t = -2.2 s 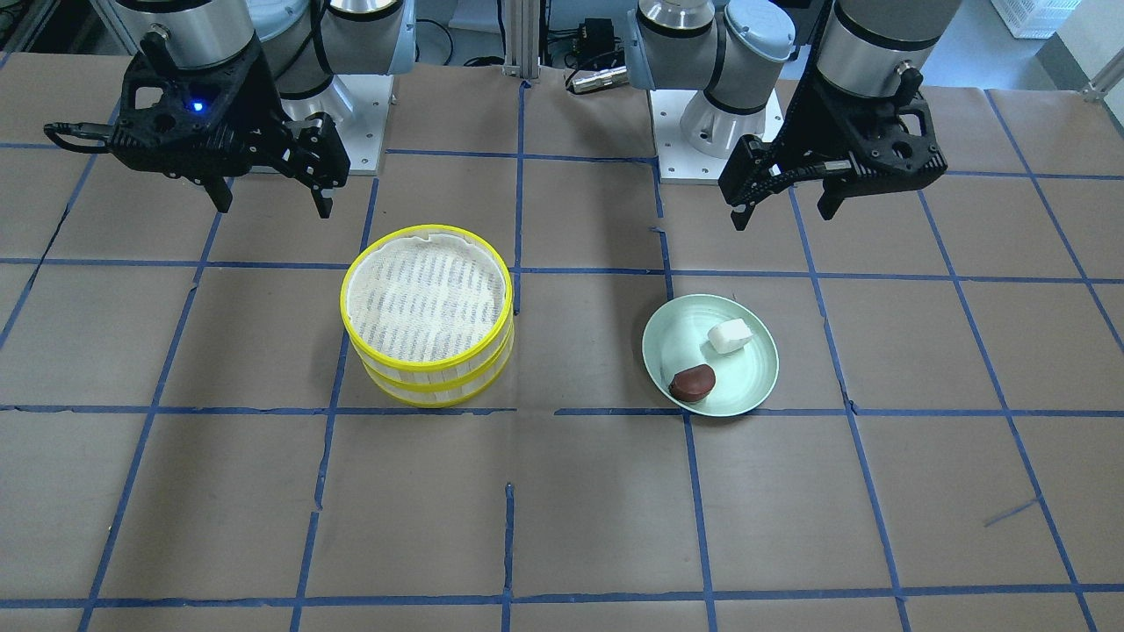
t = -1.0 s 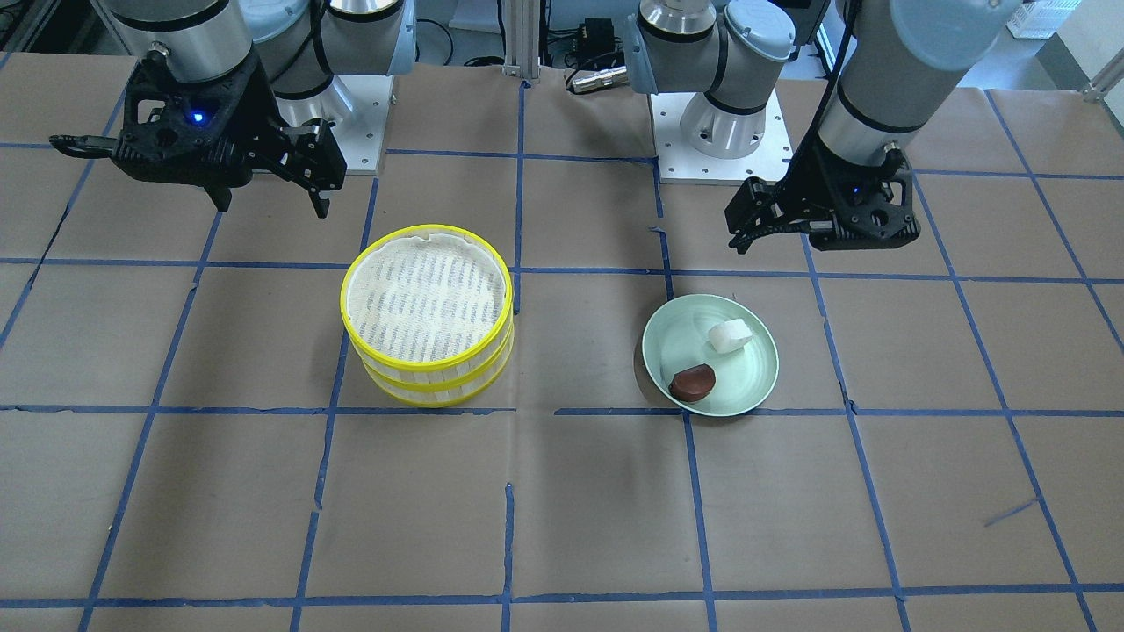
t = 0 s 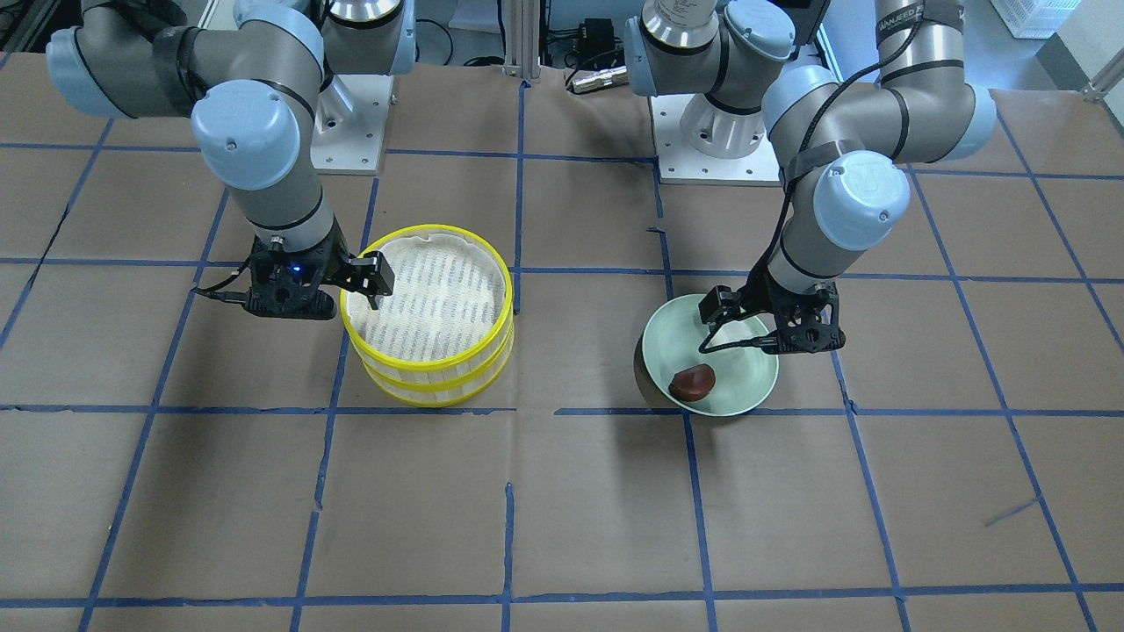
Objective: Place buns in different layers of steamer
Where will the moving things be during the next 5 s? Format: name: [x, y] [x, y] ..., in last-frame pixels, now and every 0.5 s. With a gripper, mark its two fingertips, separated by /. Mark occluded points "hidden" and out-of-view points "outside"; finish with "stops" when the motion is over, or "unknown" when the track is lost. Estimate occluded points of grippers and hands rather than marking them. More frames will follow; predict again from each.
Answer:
yellow-rimmed steamer layer: [427, 305] [419, 309] [411, 312] [403, 316] [342, 321] [276, 326] [218, 330] [220, 330] [223, 329] [227, 329] [238, 335]
yellow-rimmed steamer layer: [432, 330] [436, 341] [440, 352] [444, 363] stops
white bun: [729, 334] hidden hidden hidden hidden hidden [565, 311] hidden hidden [490, 379] [490, 379]
robot's left gripper: [772, 322]/[712, 326] [761, 340]/[704, 345] [747, 337]/[701, 342] [735, 342]/[726, 343] [746, 330]/[737, 331] [673, 316]/[664, 319] [537, 307]/[528, 309] [473, 341]/[467, 343] [501, 338]/[446, 349] [544, 350]/[479, 363] [525, 338]/[460, 352]
robot's right gripper: [373, 302]/[306, 299] [369, 308]/[320, 306] [347, 308]/[341, 308] [325, 303]/[319, 303] [172, 314]/[165, 314] [135, 315]/[128, 314] [135, 314]/[128, 314] [136, 313]/[129, 312] [136, 313]/[130, 312] [142, 314]/[136, 313] [146, 316]/[140, 315]

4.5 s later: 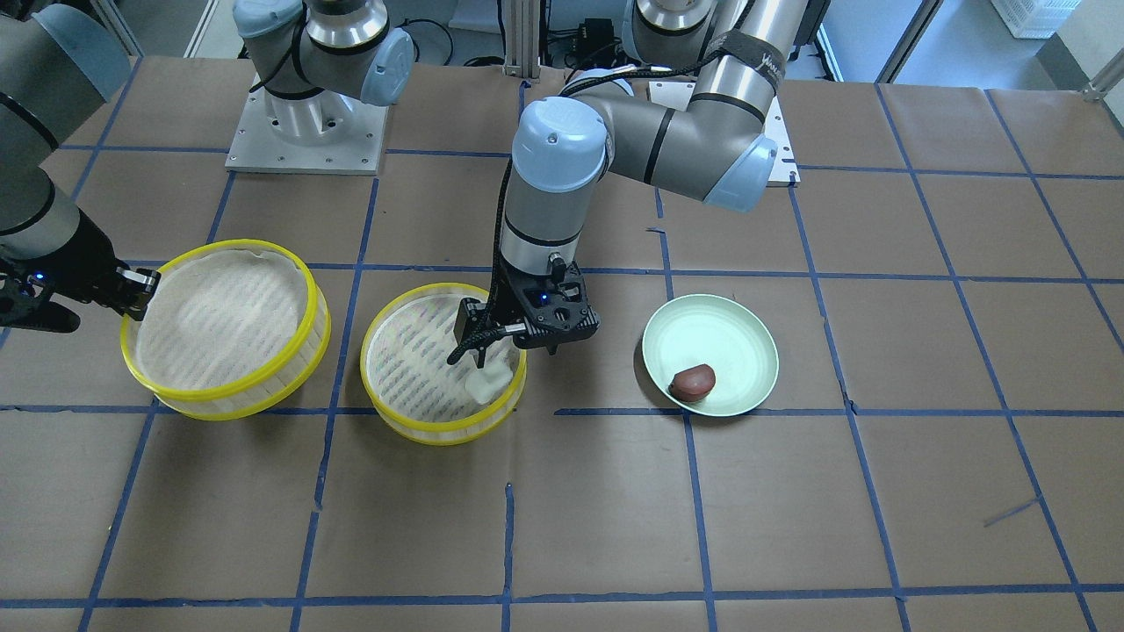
yellow-rimmed steamer layer: [227, 328] [238, 335] [291, 339] [373, 343] [427, 345] [434, 341] [438, 336] [440, 330] stops
brown bun: [692, 381] [692, 381] [692, 381] [692, 381] [692, 381] [692, 381] [692, 380] [693, 379] [694, 378] [682, 358] [627, 334]
robot's left gripper: [544, 350]/[479, 363] [525, 338]/[460, 353] [646, 379]/[578, 386] [764, 384]/[698, 388] [749, 369]/[690, 376] [727, 370]/[671, 379] [720, 371]/[665, 380] [706, 372]/[669, 377] [692, 368]/[684, 370] [702, 343]/[695, 344] [620, 324]/[613, 325]
robot's right gripper: [142, 314]/[135, 313] [145, 315]/[139, 315] [220, 333]/[213, 333] [310, 341]/[303, 341] [347, 343]/[341, 343] [359, 341]/[352, 342] [351, 335]/[345, 335] [357, 321]/[351, 321] [358, 319]/[352, 319] [371, 312]/[321, 313] [336, 247]/[251, 245]

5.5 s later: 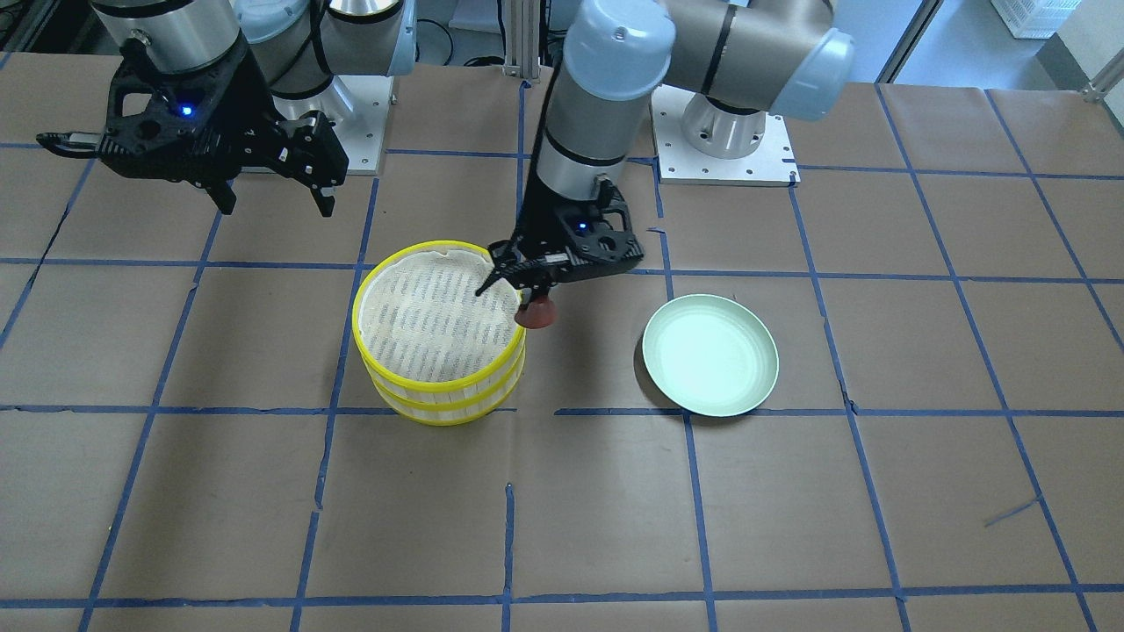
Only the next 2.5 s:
brown bun: [536, 312] [486, 330] [478, 332] stops
robot's left gripper: [494, 302]/[487, 303] [470, 318]/[429, 327] [544, 311]/[471, 317] [721, 277]/[643, 273] [841, 203]/[757, 201] [845, 184]/[762, 183]

